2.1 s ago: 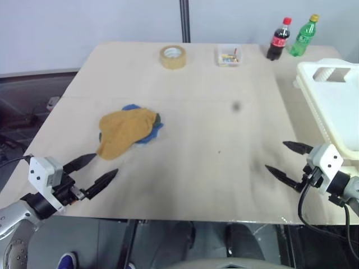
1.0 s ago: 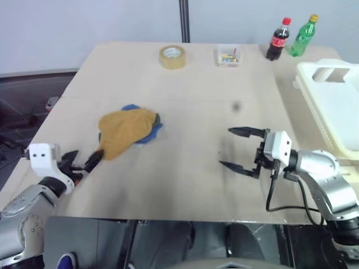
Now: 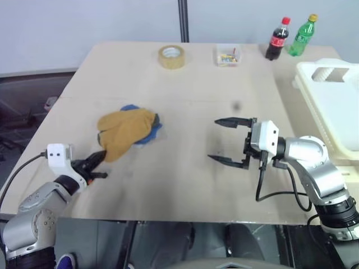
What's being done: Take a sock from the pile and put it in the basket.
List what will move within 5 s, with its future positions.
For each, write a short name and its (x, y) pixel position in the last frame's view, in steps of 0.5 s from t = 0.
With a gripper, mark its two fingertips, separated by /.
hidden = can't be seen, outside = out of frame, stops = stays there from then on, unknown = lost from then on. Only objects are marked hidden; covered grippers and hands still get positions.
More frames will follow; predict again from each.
mustard yellow sock: (126, 135) (149, 145) (185, 157) (198, 164) (177, 151) (161, 129) (206, 143) (206, 144) (208, 152) (213, 164) (215, 165)
left gripper: (105, 150)/(107, 151) (148, 163)/(149, 165) (197, 170)/(197, 172) (189, 176)/(189, 178) (156, 150)/(156, 152) (163, 120)/(164, 123) (223, 145)/(226, 151) (197, 133)/(203, 138) (190, 144)/(193, 146) (186, 154)/(194, 160) (162, 135)/(179, 141)
right gripper: (214, 121)/(207, 155) (217, 123)/(209, 156) (227, 123)/(218, 155) (232, 126)/(220, 156) (232, 129)/(220, 158) (245, 129)/(230, 154) (253, 132)/(235, 153) (235, 139)/(223, 152) (230, 150)/(225, 155) (239, 153)/(233, 162) (240, 134)/(226, 156)

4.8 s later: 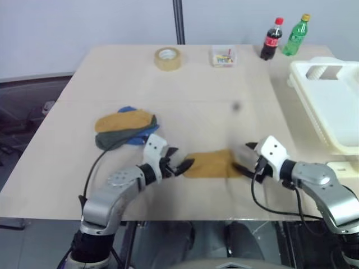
left gripper: (178, 149)/(195, 159) (136, 114)/(156, 114) (140, 115)/(156, 115) (142, 114)/(154, 113) (135, 113)/(154, 113) (134, 112)/(153, 113) (138, 113)/(153, 113) (143, 114)/(148, 114) (144, 115)/(148, 115) (144, 115)/(148, 115) (151, 114)/(154, 114)
right gripper: (245, 144)/(232, 163) (233, 119)/(218, 145) (229, 116)/(216, 144) stops

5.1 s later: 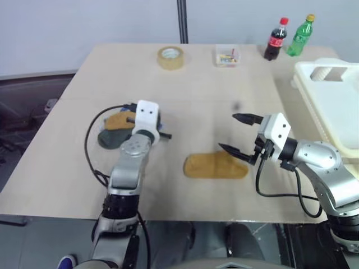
mustard yellow sock: (131, 119) (193, 118) (212, 120) (214, 120) (218, 120) (219, 128) (219, 126) (215, 136) (214, 158) (215, 164) (216, 164)
left gripper: (153, 113)/(156, 114) (214, 118)/(217, 119) (216, 96)/(231, 100) (177, 110)/(188, 115) (188, 115)/(192, 117) (191, 119)/(200, 122) (198, 120)/(203, 123) (192, 132)/(194, 133) (188, 154)/(192, 157) (188, 157)/(195, 162) (173, 155)/(185, 168)
right gripper: (232, 115)/(218, 143) (241, 117)/(225, 142) (253, 109)/(231, 124) (227, 114)/(219, 124) (230, 117)/(228, 120) (234, 126)/(231, 128) (234, 124)/(231, 126) (235, 134)/(233, 136) (237, 155)/(233, 158) (239, 160)/(231, 166) (240, 144)/(234, 154)

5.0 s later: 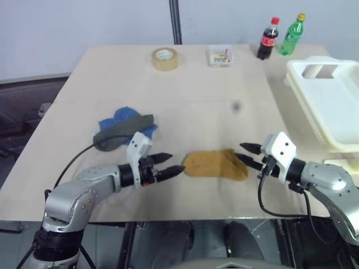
mustard yellow sock: (215, 165) (215, 165) (224, 164) (237, 170) (248, 177) (254, 180) (244, 171) (241, 170) (236, 145) (225, 147) (220, 149)
mustard yellow sock: (216, 164) (216, 164) (224, 163) (237, 168) (248, 176) (254, 179) (244, 170) (241, 169) (236, 143) (225, 146) (220, 148)
left gripper: (173, 155)/(185, 168) (187, 156)/(200, 168) (213, 148)/(223, 166) (232, 152)/(241, 171) (248, 159)/(255, 181) (257, 165)/(261, 191) (231, 142)/(234, 164) (218, 143)/(226, 159) (197, 143)/(209, 157) (197, 139)/(210, 146) (196, 144)/(211, 151)
right gripper: (240, 144)/(234, 154) (225, 163)/(224, 165) (226, 162)/(224, 164) (245, 165)/(243, 166) (267, 173)/(265, 175) (280, 171)/(278, 174) (265, 147)/(242, 163) (256, 173)/(252, 178) (253, 145)/(252, 147) (240, 143)/(239, 145) (235, 144)/(234, 146)

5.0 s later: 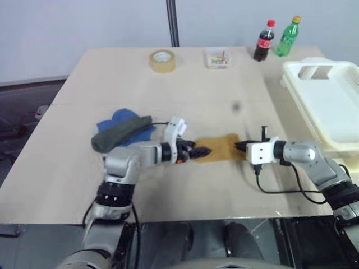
mustard yellow sock: (220, 149) (218, 150) (225, 150) (231, 150) (234, 151) (232, 149) (254, 122) (294, 76) (327, 54) (319, 67) (311, 80)
mustard yellow sock: (220, 148) (218, 149) (225, 149) (231, 149) (234, 150) (232, 149) (254, 121) (294, 75) (327, 53) (319, 66) (311, 79)
left gripper: (196, 144)/(211, 151) (196, 147)/(211, 154) (206, 144)/(222, 156) (230, 144)/(243, 160) (233, 146)/(242, 164) (208, 124)/(217, 145) (207, 115)/(217, 136) (218, 107)/(232, 126) (225, 98)/(241, 117) (217, 97)/(235, 115) (208, 97)/(228, 114)
right gripper: (235, 144)/(234, 146) (229, 146)/(229, 148) (229, 146)/(229, 149) (239, 147)/(238, 151) (256, 134)/(244, 157) (242, 135)/(225, 149) (261, 110)/(248, 120) (299, 67)/(292, 75) (333, 48)/(327, 53) (329, 56)/(316, 59) (325, 64)/(306, 64)

